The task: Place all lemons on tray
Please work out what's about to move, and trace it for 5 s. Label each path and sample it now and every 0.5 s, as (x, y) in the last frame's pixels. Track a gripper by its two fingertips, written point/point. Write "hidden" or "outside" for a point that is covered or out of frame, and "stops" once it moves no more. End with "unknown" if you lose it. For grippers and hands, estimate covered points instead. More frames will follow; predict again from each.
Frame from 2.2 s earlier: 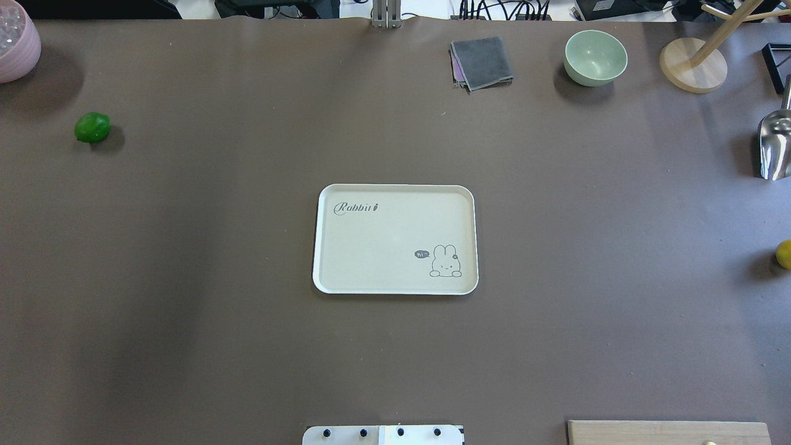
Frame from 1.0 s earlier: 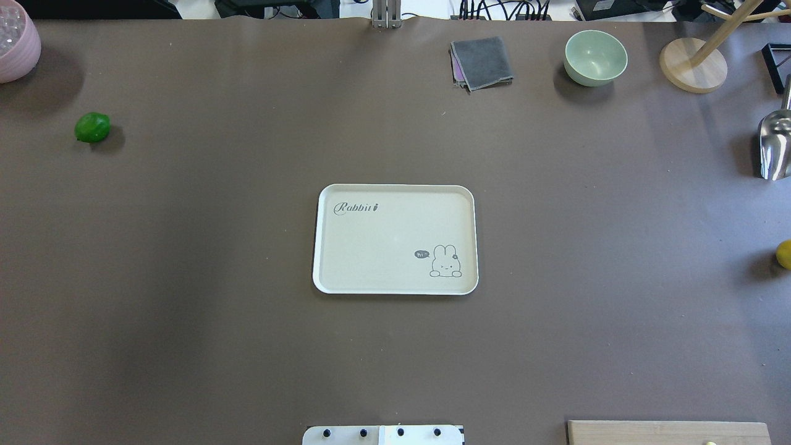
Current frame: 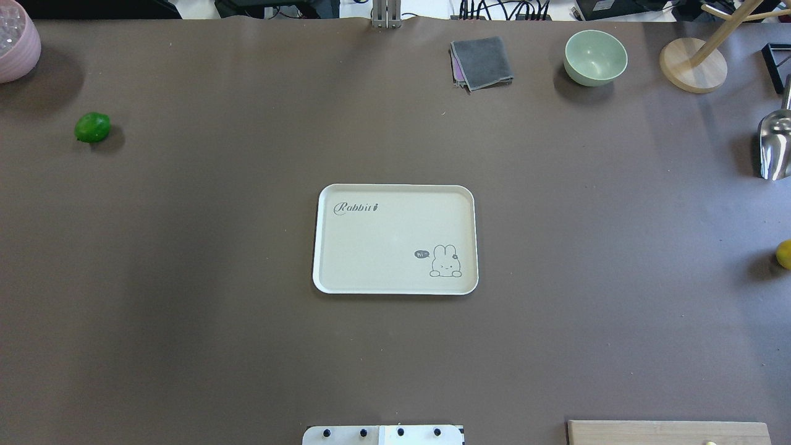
green lemon (lime): (93, 127) (93, 127) (93, 127) (93, 127) (93, 127) (93, 127) (94, 127) (93, 127) (119, 117) (151, 105) (234, 144)
robot's left gripper: outside outside outside outside/(14, 117) (34, 91)/(66, 120) (65, 103)/(95, 131) (70, 115)/(99, 142) (81, 116)/(105, 138) (100, 107)/(116, 121) (143, 97)/(161, 107) (252, 149)/(269, 155)
robot's right gripper: outside outside outside outside (783, 181)/outside stops

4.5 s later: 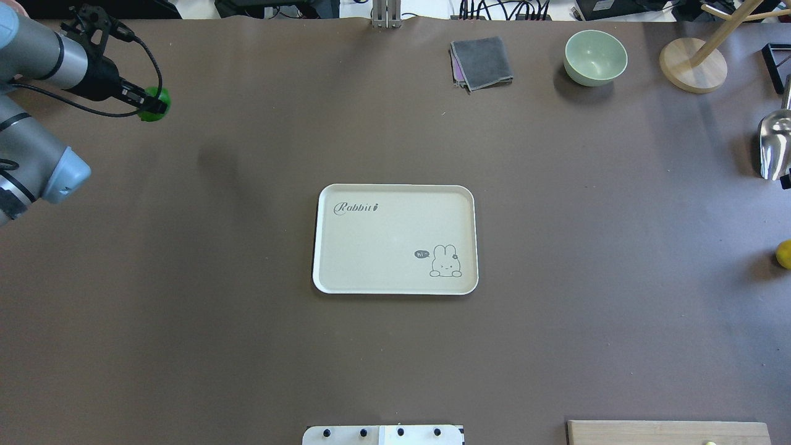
green lemon (lime): (153, 104) (240, 147) (324, 189) (371, 211) (400, 221) stops
robot's left gripper: (151, 100)/(168, 110) (258, 152)/(275, 157) (321, 186)/(340, 189) (355, 205)/(379, 208) (324, 180)/(362, 187) (285, 162)/(320, 171) stops
robot's right gripper: (783, 182)/outside (783, 183)/outside (783, 183)/outside (782, 183)/outside (788, 191)/outside outside outside outside outside outside outside

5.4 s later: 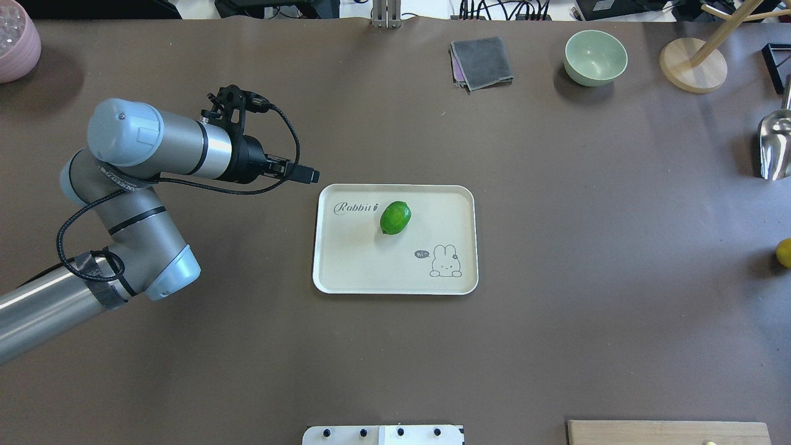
yellow lemon: (790, 253) (790, 253) (775, 231) (680, 219) (538, 223) (431, 236) (423, 236) stops
robot's left gripper: (282, 166)/(316, 176) (282, 166)/(317, 176) (283, 167)/(317, 176) (283, 166)/(317, 176) (259, 161)/(293, 173) (252, 159)/(286, 172) (249, 160)/(282, 173) (170, 131)/(202, 147) (11, 77)/(40, 100) outside outside
robot's right gripper: outside outside (776, 249)/(785, 222) (679, 230)/(701, 215) (517, 226)/(545, 227) (416, 232)/(449, 238) (425, 202)/(471, 210) (539, 195)/(585, 190) (715, 193)/(762, 176) outside outside

